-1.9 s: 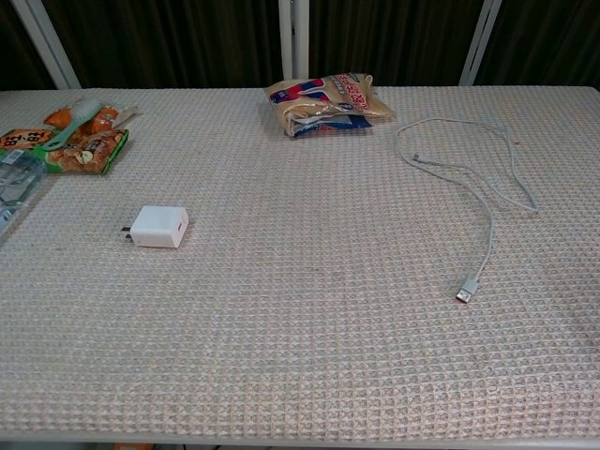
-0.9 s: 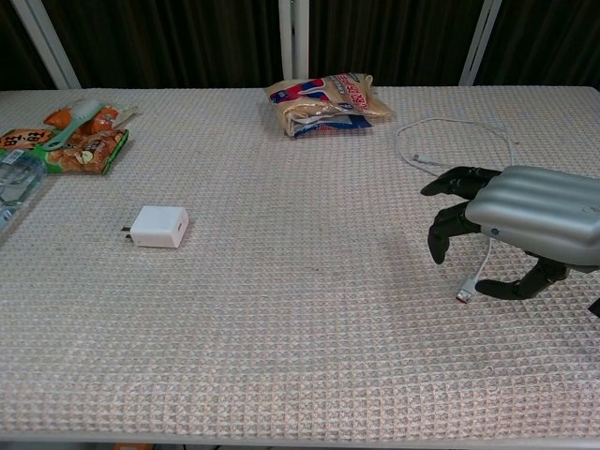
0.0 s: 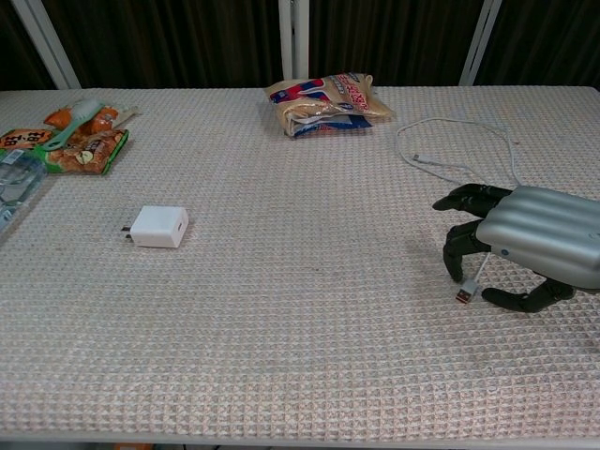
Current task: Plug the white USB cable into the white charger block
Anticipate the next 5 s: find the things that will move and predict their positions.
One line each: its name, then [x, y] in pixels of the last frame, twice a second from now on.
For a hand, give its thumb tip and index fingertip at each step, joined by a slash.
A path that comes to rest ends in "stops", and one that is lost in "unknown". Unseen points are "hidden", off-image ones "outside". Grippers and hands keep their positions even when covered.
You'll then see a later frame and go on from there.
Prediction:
white USB cable: [473, 173] [473, 173] [475, 168] [480, 158] [487, 147] [489, 148] [489, 150] [490, 150] [485, 151] [466, 152] [442, 151]
white charger block: [158, 227] [158, 227] [158, 227] [158, 227] [158, 227] [158, 227] [157, 229] [156, 230] [160, 216] [170, 172] [182, 132]
left robot hand: outside outside outside outside [105, 240]/[166, 176] [139, 245]/[179, 199] [153, 247]/[172, 209] [156, 247]/[164, 212] [162, 233]/[160, 198] [177, 188]/[162, 153] [194, 150]/[170, 113]
right robot hand: [484, 294]/[458, 280] [481, 286]/[464, 276] [494, 233]/[481, 222] [515, 167]/[502, 154] [533, 110]/[521, 96] [543, 116]/[531, 102] [545, 122]/[534, 108] [547, 125]/[535, 111] [515, 131]/[503, 117] [418, 139]/[407, 125] [326, 137]/[319, 123]

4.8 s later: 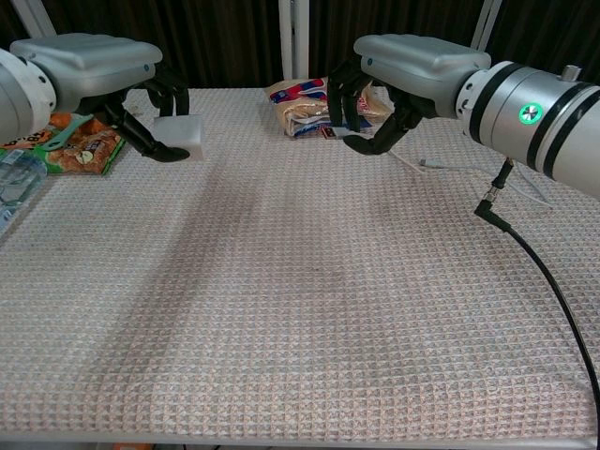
white USB cable: [450, 150] [430, 151] [416, 151] [409, 151] [407, 152] [405, 152] [404, 153] [404, 154] [404, 154] [399, 162] [396, 168]
white charger block: [177, 138] [190, 124] [197, 117] [201, 118] [202, 120] [205, 120] [207, 121] [207, 123] [202, 124] [183, 163] [175, 197]
left robot hand: [187, 155]/[166, 118] [203, 143]/[176, 104] [210, 137]/[182, 95] [214, 137]/[188, 94] [214, 139]/[190, 95] [218, 140]/[193, 96] [220, 140]/[196, 97] [220, 143]/[199, 99] [214, 145]/[194, 101] [194, 180]/[176, 142] [152, 199]/[157, 149]
right robot hand: [345, 140]/[337, 126] [298, 134]/[293, 120] [266, 130]/[263, 117] [252, 129]/[250, 116] [247, 131]/[245, 118] [244, 132]/[242, 119] [242, 134]/[240, 120] [240, 136]/[238, 122] [253, 156]/[257, 124] [325, 145]/[321, 91] [452, 129]/[444, 67]

